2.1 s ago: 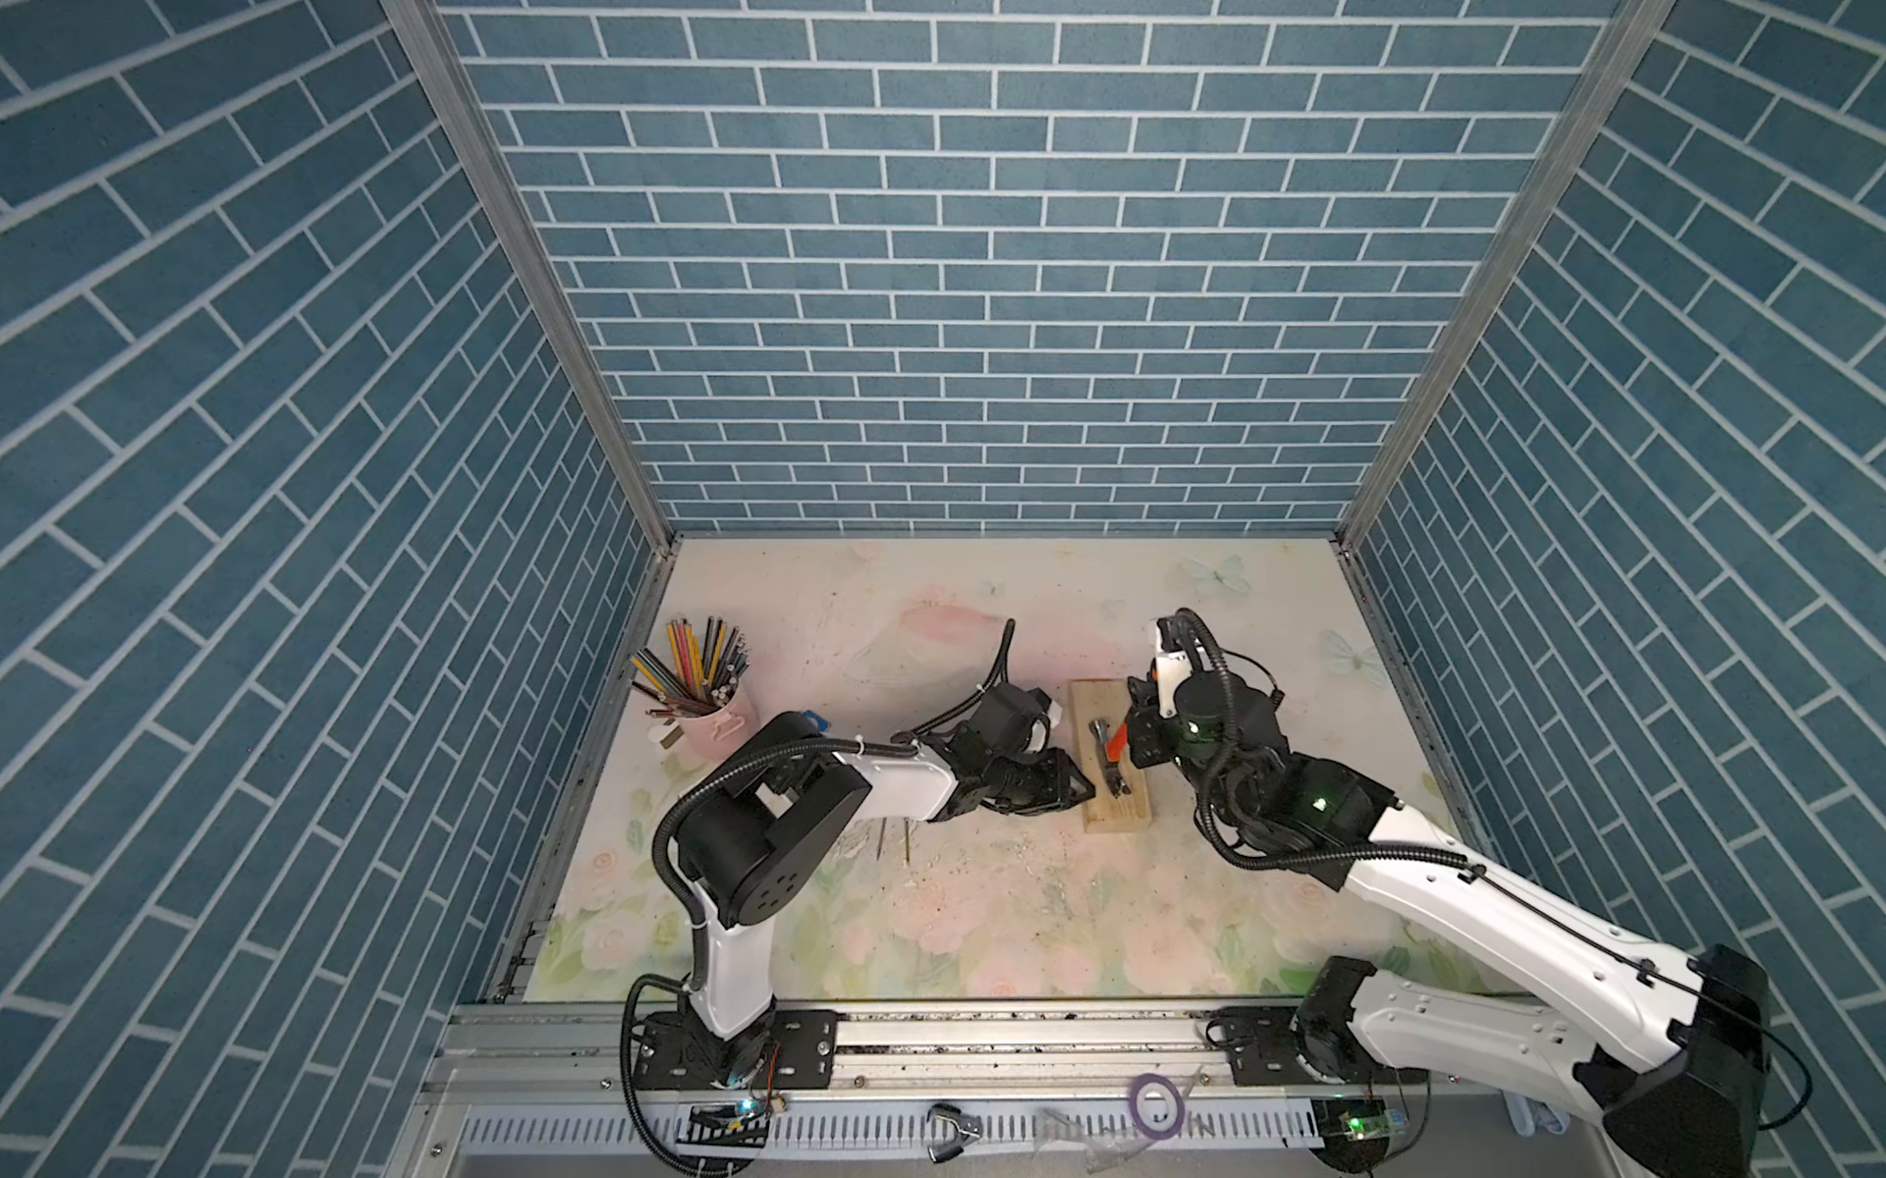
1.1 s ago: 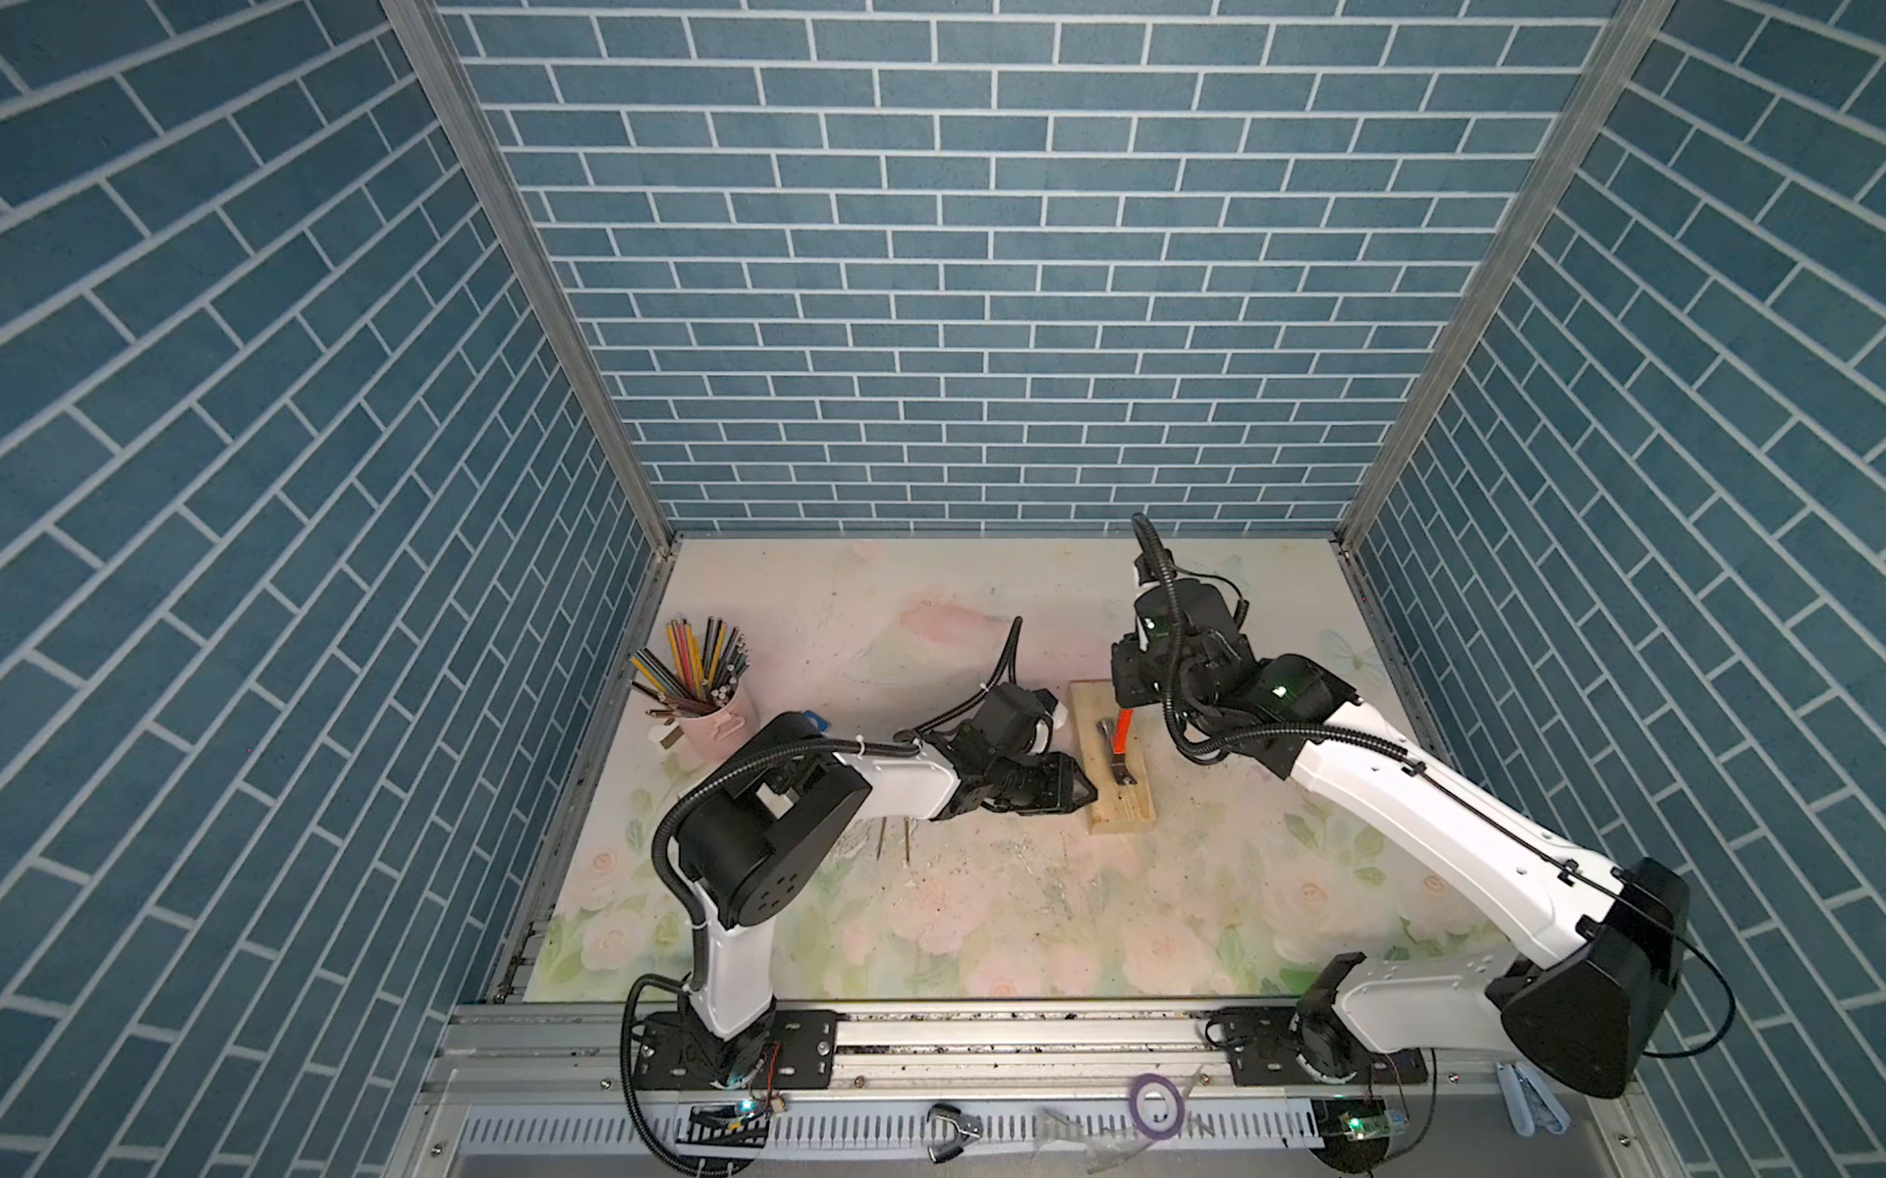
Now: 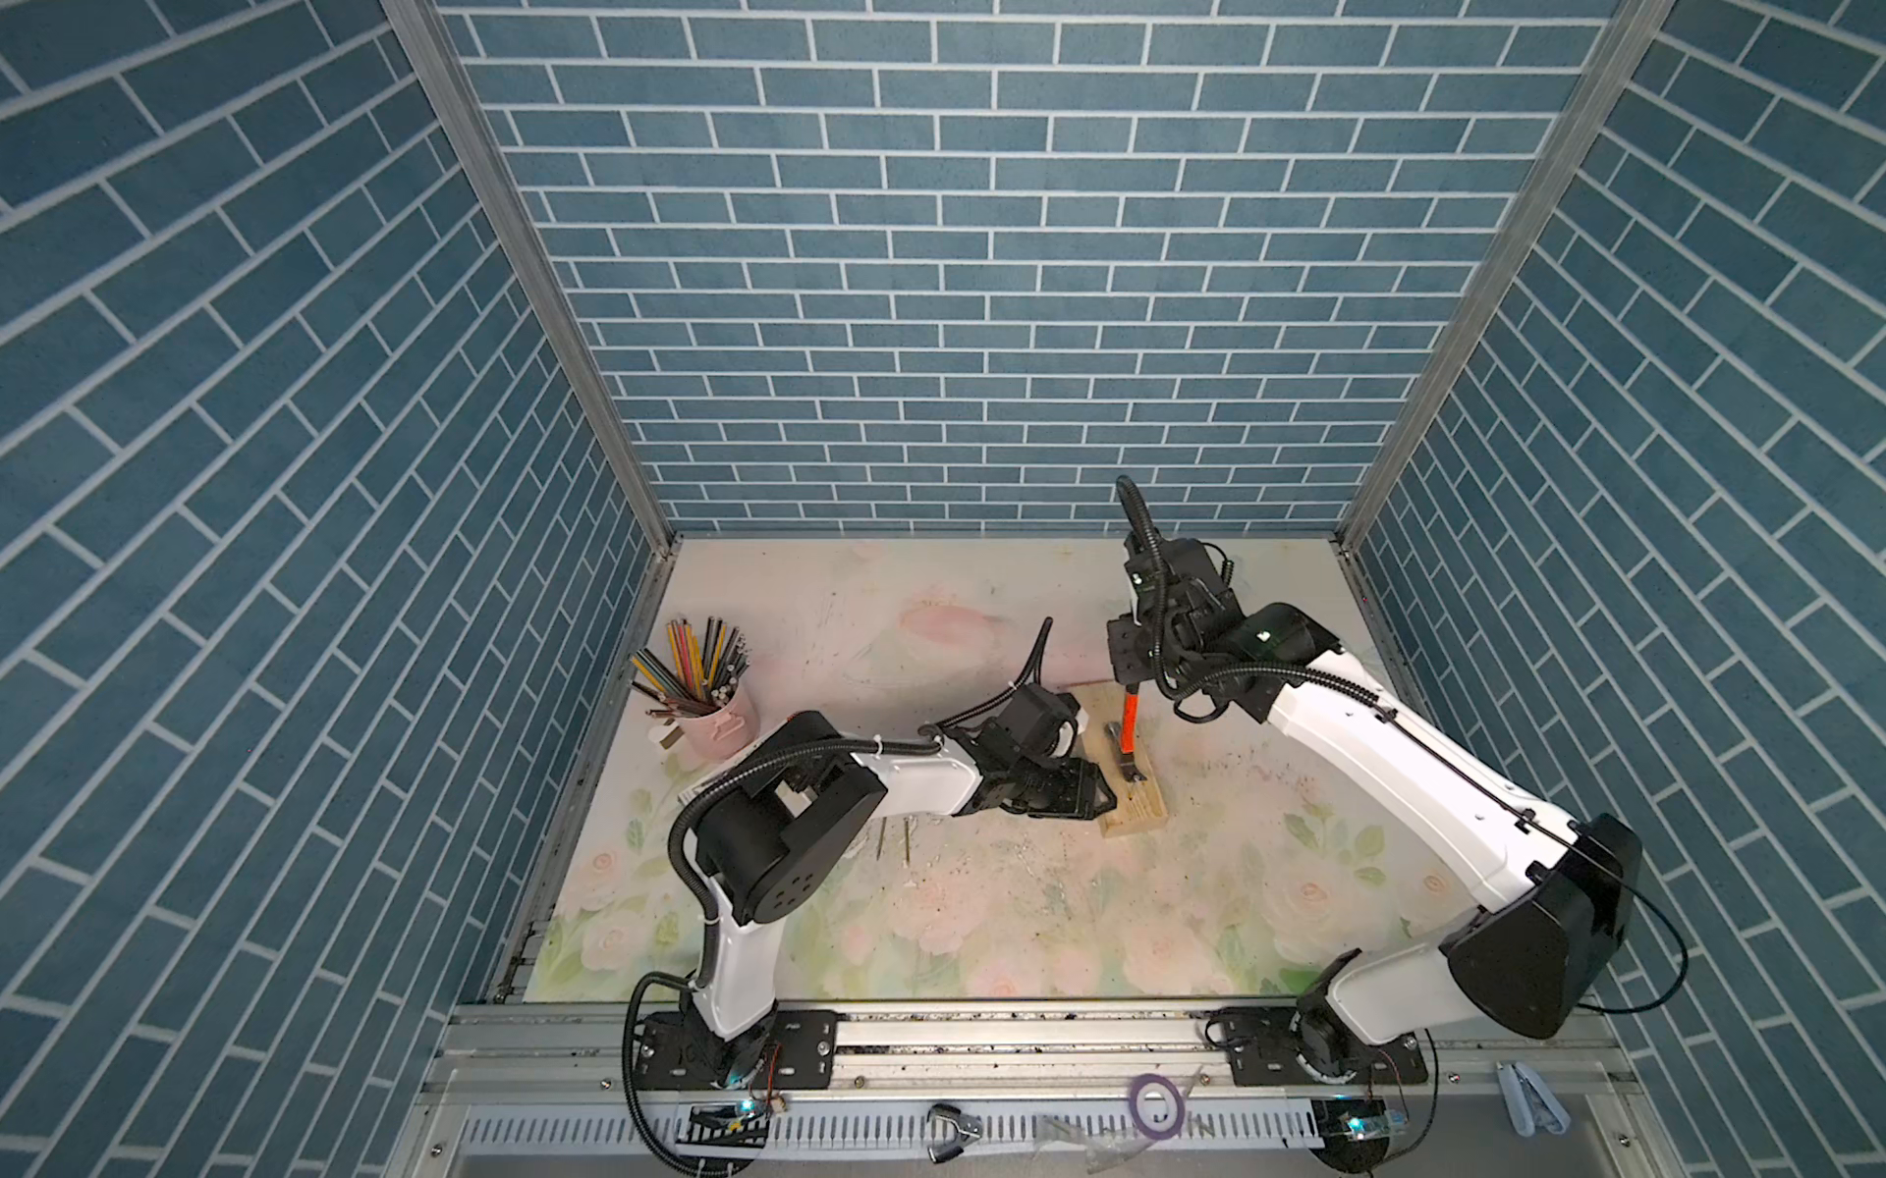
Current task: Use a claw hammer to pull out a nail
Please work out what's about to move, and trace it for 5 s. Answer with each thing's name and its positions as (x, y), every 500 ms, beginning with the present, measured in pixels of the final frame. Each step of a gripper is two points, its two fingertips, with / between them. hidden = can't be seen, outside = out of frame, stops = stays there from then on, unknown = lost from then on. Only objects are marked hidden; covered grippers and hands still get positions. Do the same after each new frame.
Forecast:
claw hammer with orange and black handle: (1132, 701) (1140, 660) (1139, 591) (1133, 580) (1125, 588) stops
metal nail: (1132, 786) (1143, 751) (1133, 674) (1123, 667) (1114, 683) (1112, 682) (1111, 680) hidden hidden hidden hidden
robot's left gripper: (1080, 804)/(1112, 805) (1076, 797)/(1110, 800) (1070, 747)/(1104, 752) (1086, 681)/(1130, 708) (1093, 681)/(1134, 709) (1105, 679)/(1132, 698) (1112, 684)/(1114, 685) (1113, 685)/(1115, 686) (1115, 682)/(1116, 684) (1146, 679)/(1148, 680) (1134, 681)/(1135, 682)
robot's right gripper: (1124, 636)/(1139, 633) (1131, 593)/(1146, 589) (1146, 519)/(1161, 517) (1140, 504)/(1155, 503) (1128, 517)/(1143, 515) (1127, 514)/(1142, 512) (1128, 512)/(1142, 511) (1128, 512)/(1143, 511) (1127, 511)/(1142, 510) (1125, 513)/(1139, 512) (1120, 525)/(1135, 524)

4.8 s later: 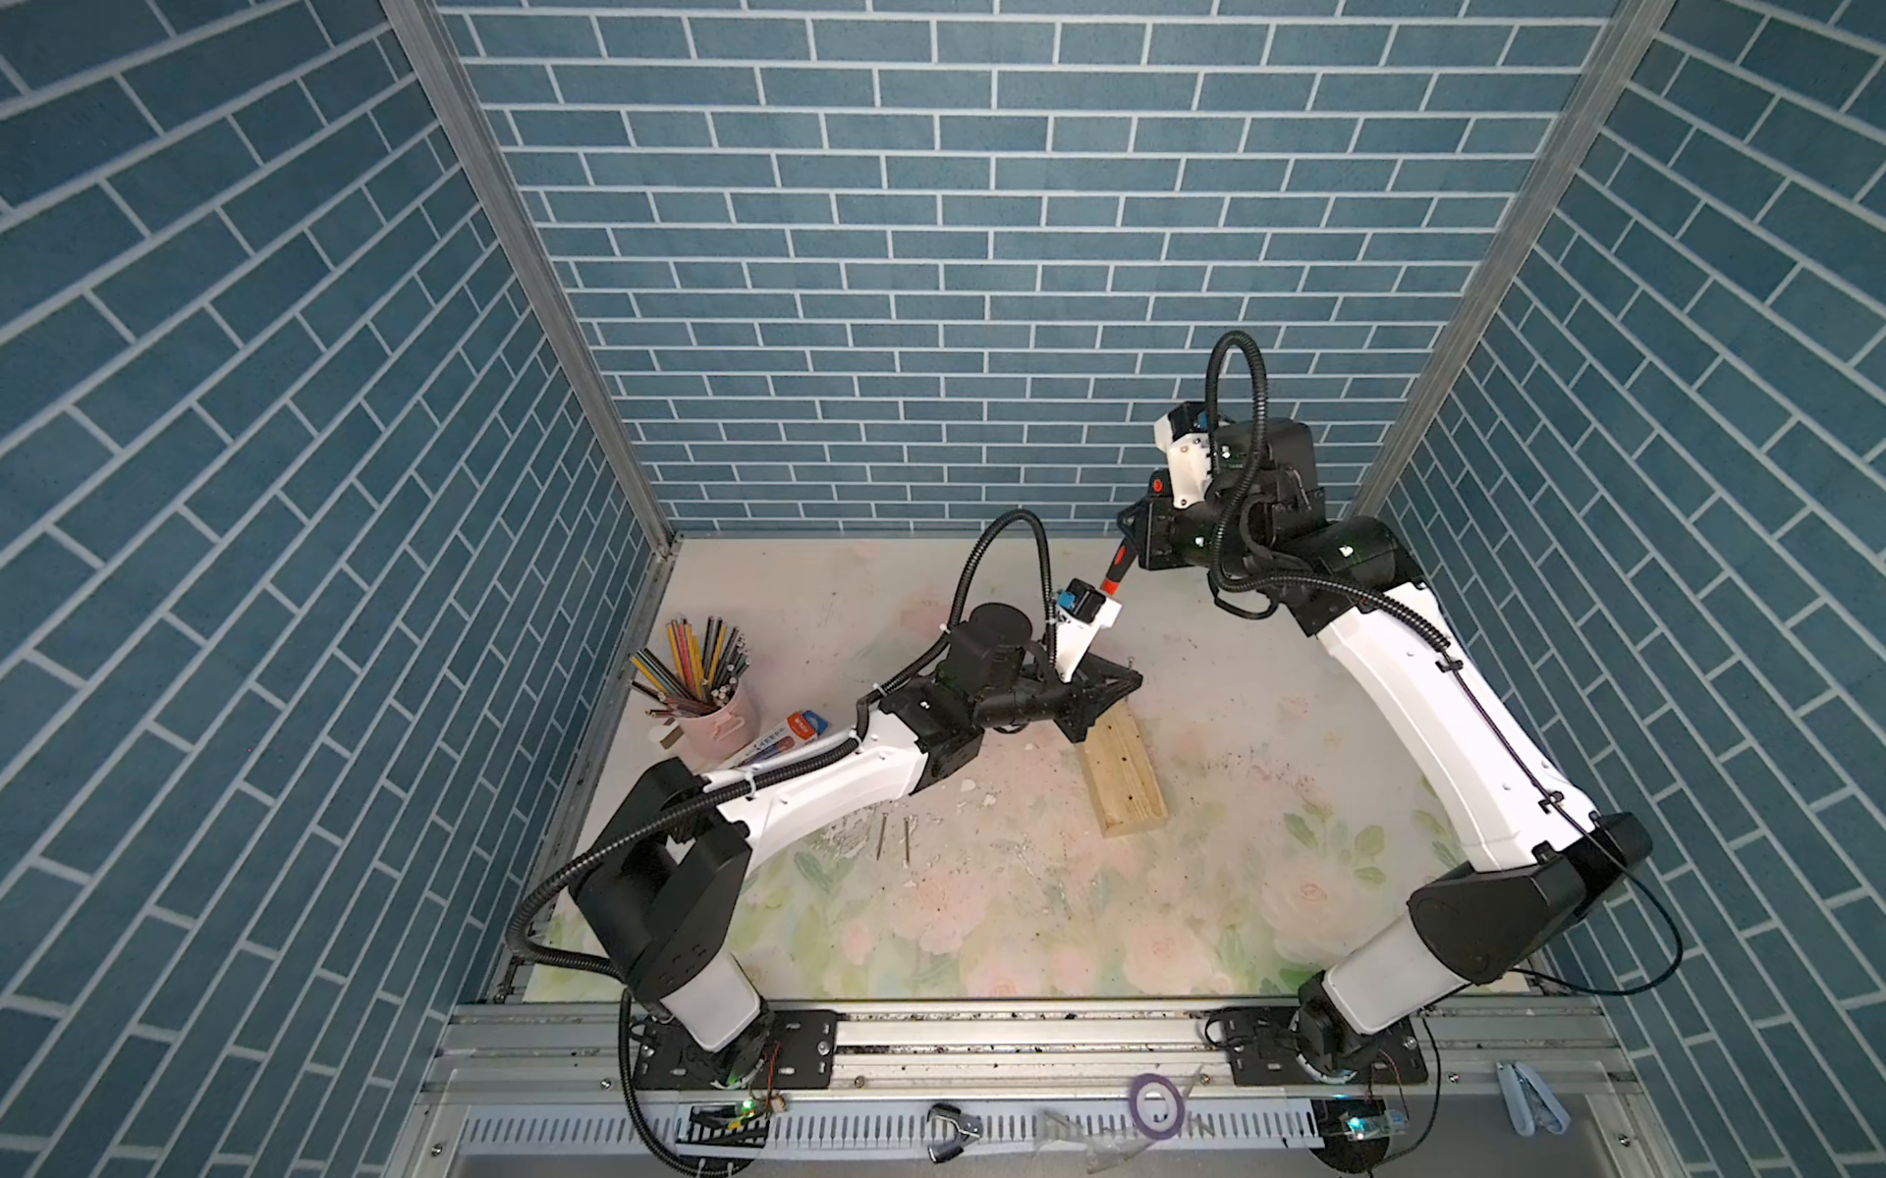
claw hammer with orange and black handle: (1111, 583) (1120, 604) (1115, 625) stops
robot's left gripper: (1139, 679)/(1141, 681) (1095, 686)/(1097, 687) (1008, 726)/(1011, 727) (953, 808)/(955, 809) (937, 832)/(939, 833) (932, 840)/(934, 840) (931, 839)/(933, 839) (930, 838)/(934, 838) (929, 838)/(935, 838) (923, 836)/(940, 836) (925, 819)/(959, 820)
robot's right gripper: (1119, 519)/(1133, 518) (1128, 538)/(1142, 536) (1118, 566)/(1131, 560) stops

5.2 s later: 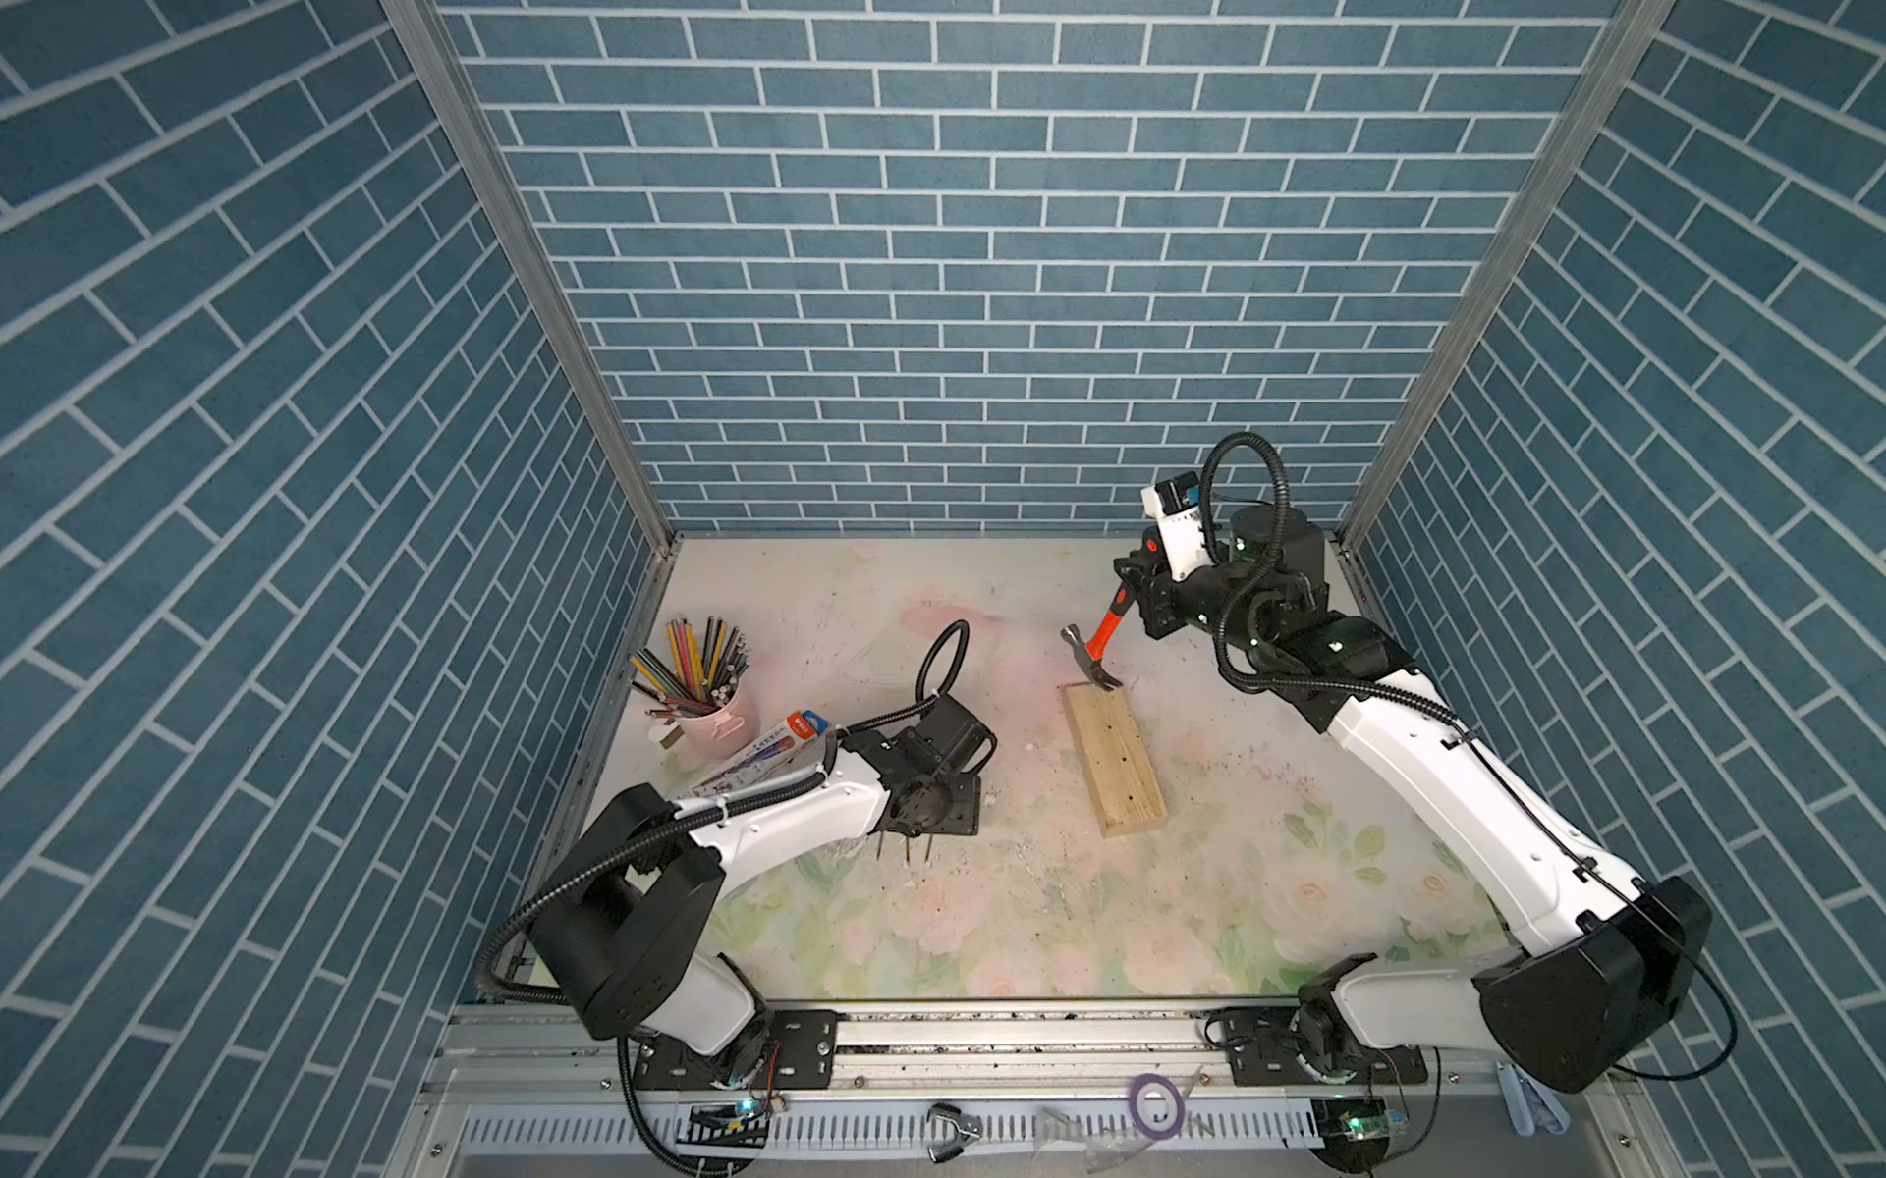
claw hammer with orange and black handle: (1111, 624) (1111, 618) (1114, 604) (1105, 602) (1101, 601) (1100, 602) (1102, 607) (1102, 603) (1097, 590) (1077, 580) (1042, 586)
robot's left gripper: (923, 809)/(972, 812) (950, 740)/(1011, 748) (1008, 626)/(1068, 653) (1072, 588)/(1121, 633) (1087, 591)/(1129, 636) (1103, 606)/(1116, 621) (1110, 613)/(1119, 624) (1108, 612)/(1117, 623) (1096, 601)/(1106, 610) (1086, 596)/(1096, 604) (1071, 583)/(1083, 589)
robot's right gripper: (1117, 564)/(1129, 558) (1118, 559)/(1132, 552) (1126, 541)/(1139, 535) (1117, 536)/(1129, 530) (1113, 541)/(1124, 535) (1114, 537)/(1125, 531) (1116, 534)/(1126, 529) (1115, 532)/(1126, 528) (1126, 509)/(1148, 502) (1127, 506)/(1183, 488) (1136, 512)/(1200, 492)

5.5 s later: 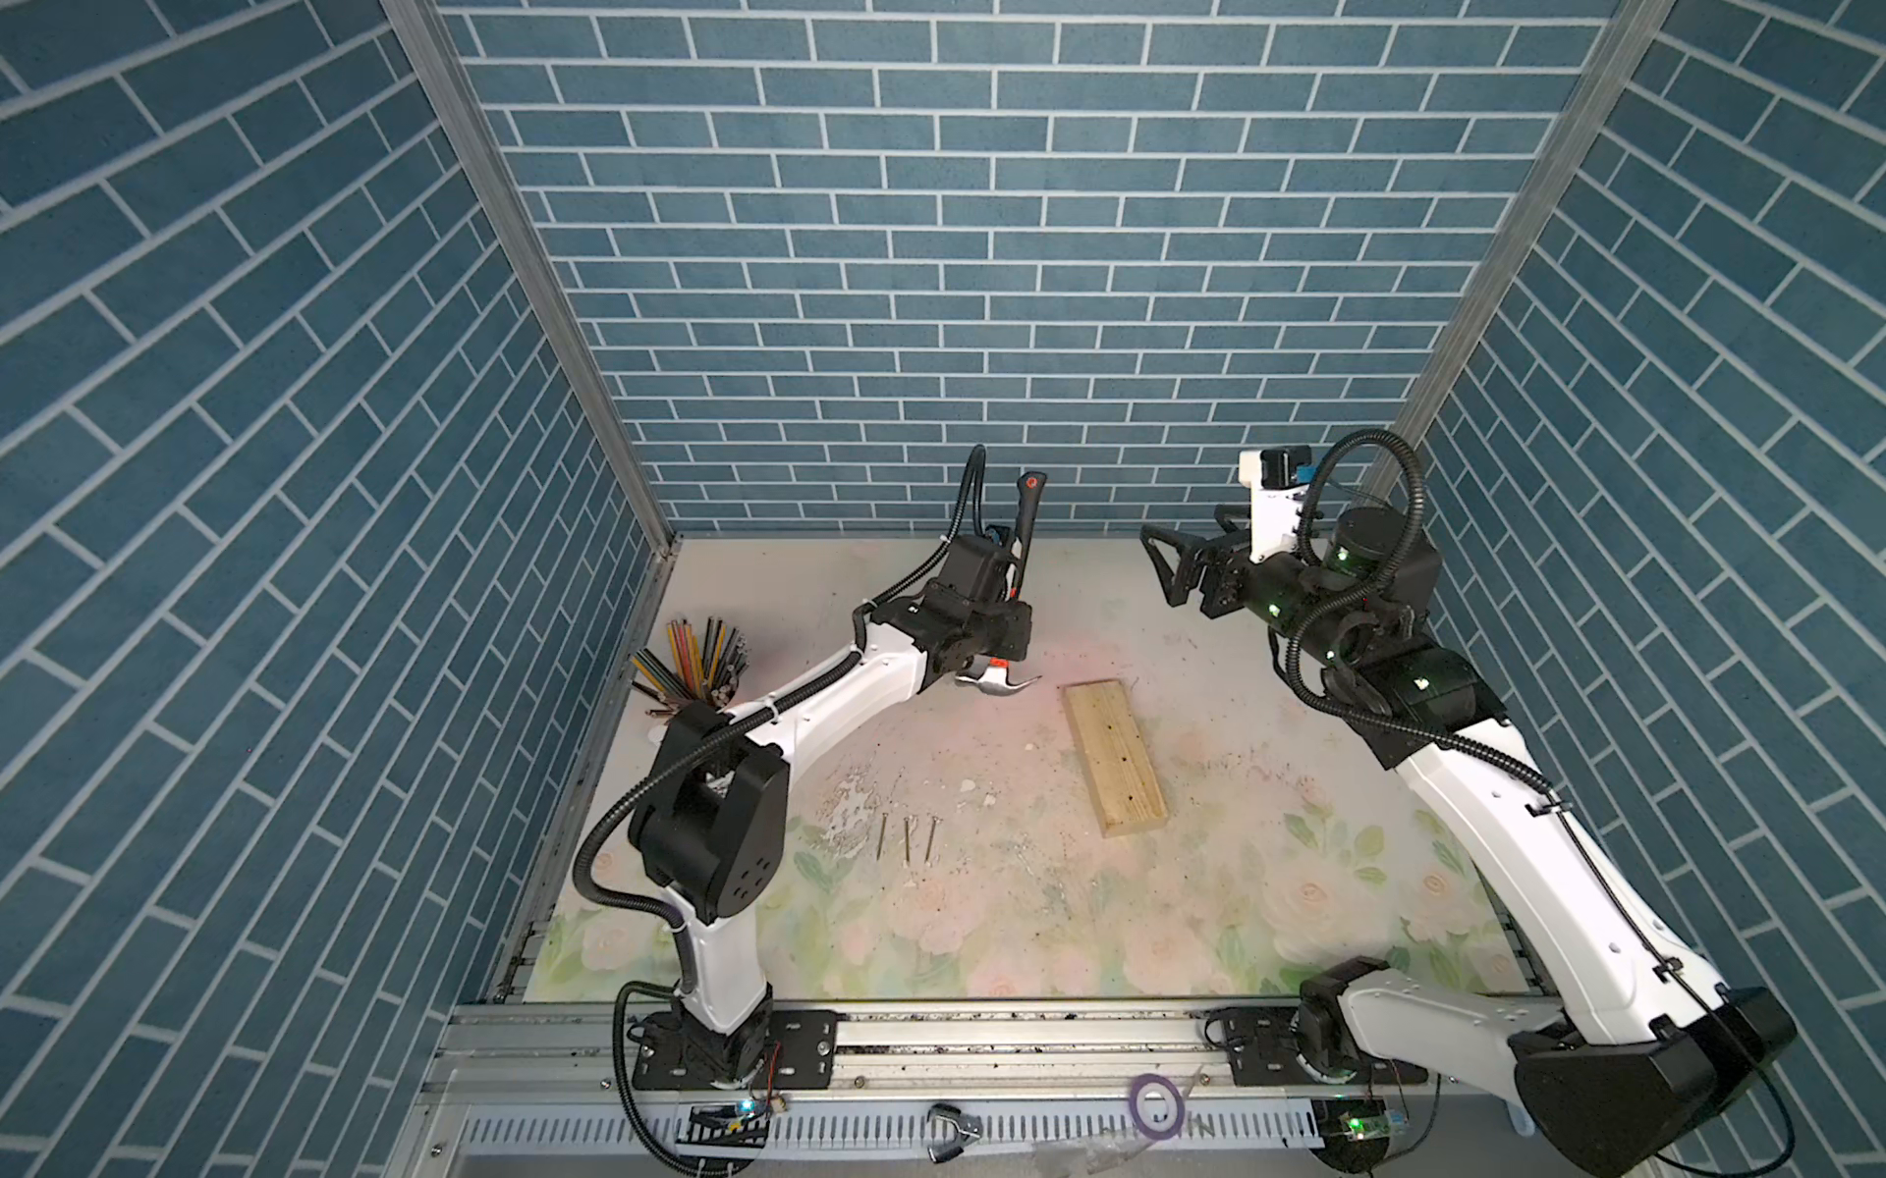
claw hammer with orange and black handle: (1008, 592) (999, 654) (993, 686) (990, 698) stops
robot's left gripper: (1012, 619)/(1024, 621) (1000, 675)/(1011, 676) (990, 704)/(1002, 705) (987, 716)/(999, 717) (987, 717)/(998, 718) (987, 714)/(1001, 716) (983, 711)/(1012, 714) (961, 680)/(1019, 686) (911, 663)/(973, 674) (789, 703)/(858, 703) (705, 728)/(775, 713)
robot's right gripper: (1147, 531)/(1216, 511) (1155, 538)/(1228, 520) (1160, 536)/(1233, 519) (1174, 533)/(1251, 515) (1176, 534)/(1254, 516) (1177, 533)/(1255, 516) (1178, 533)/(1256, 516) (1177, 533)/(1255, 517) (1210, 557)/(1291, 553) (1286, 634)/(1367, 652) (1321, 700)/(1404, 731)

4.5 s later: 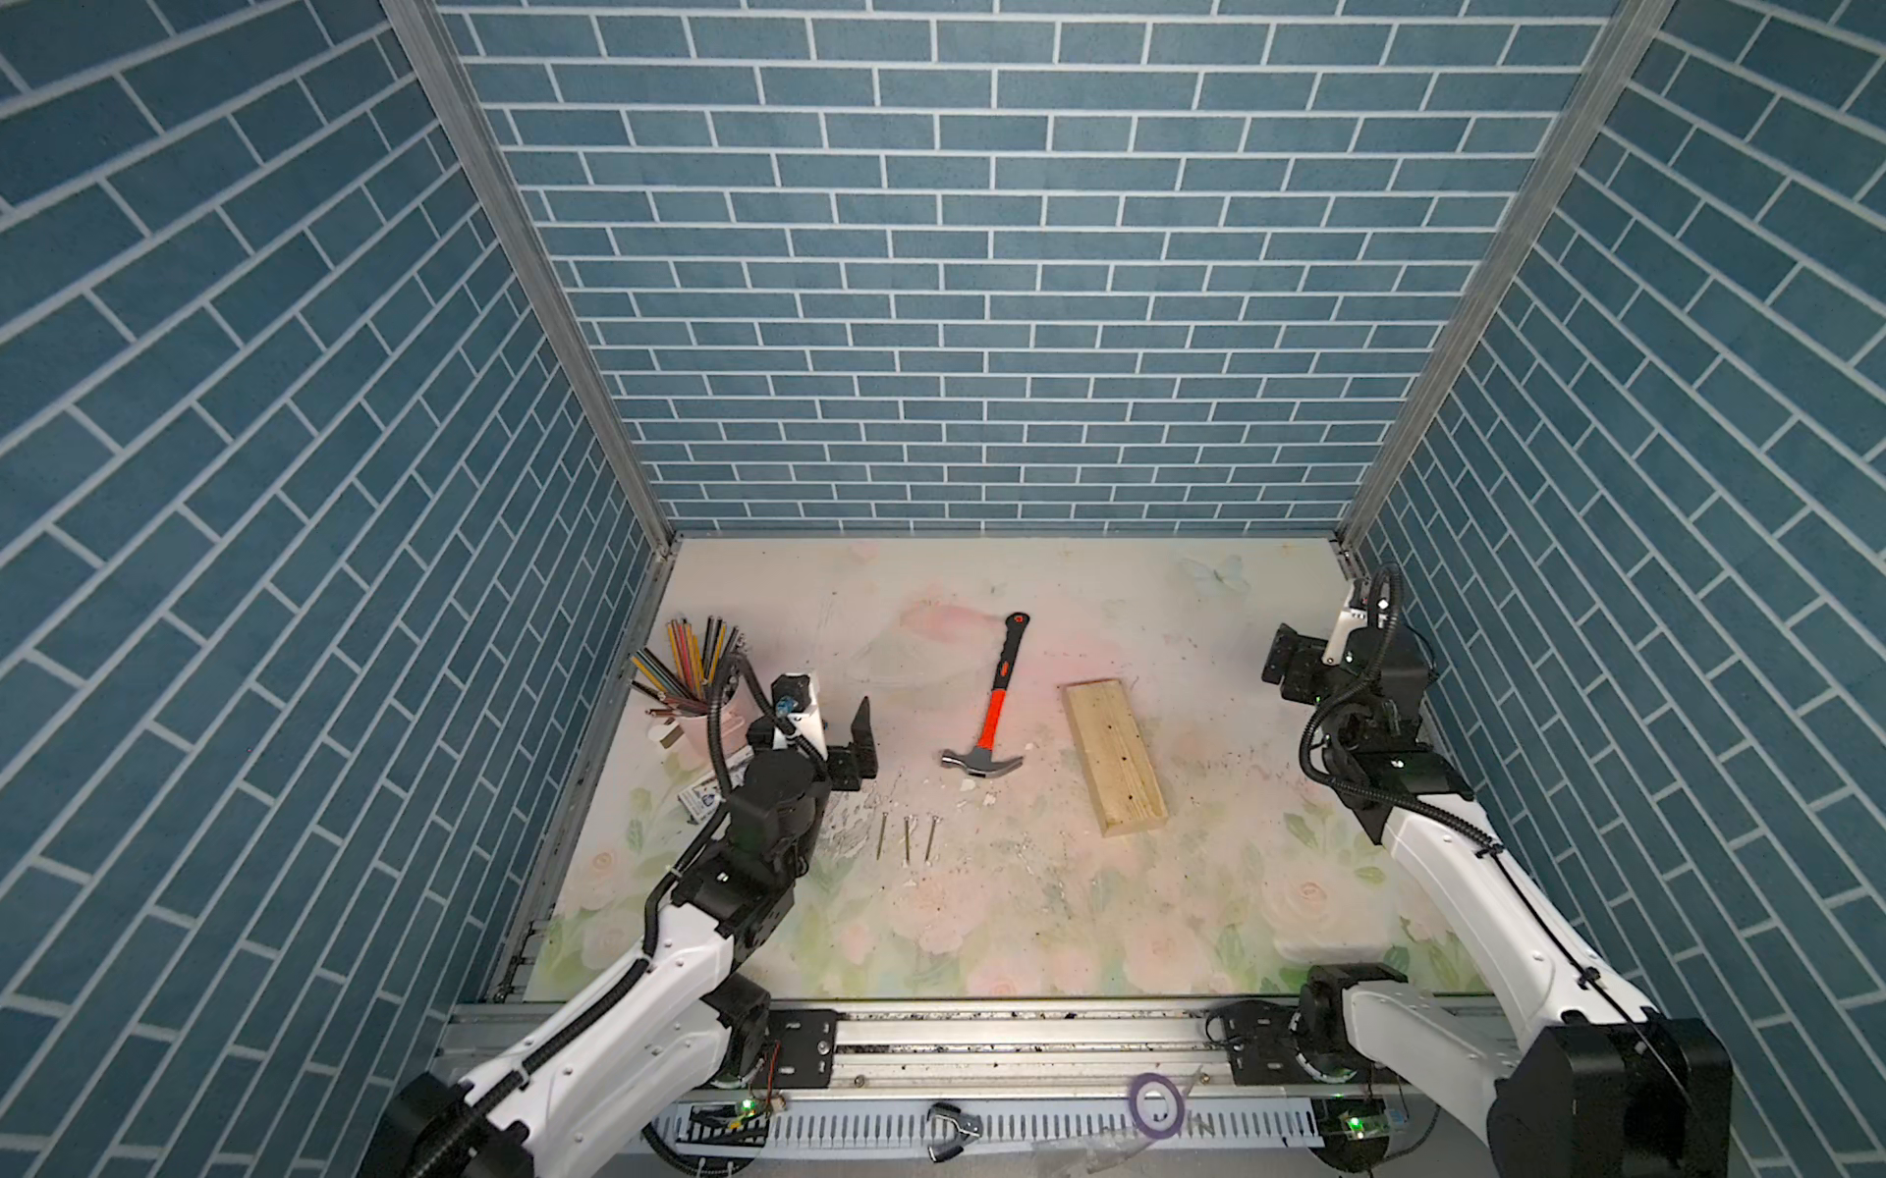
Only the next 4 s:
robot's left gripper: (799, 700)/(867, 702) (708, 728)/(779, 714) (708, 727)/(774, 714) (722, 712)/(785, 703) (733, 692)/(796, 687) (742, 684)/(805, 681) stops
robot's right gripper: (1282, 629)/(1362, 645) (1323, 694)/(1405, 725) (1297, 709)/(1376, 734) (1287, 685)/(1364, 705) (1268, 683)/(1342, 697) (1258, 691)/(1330, 702) stops

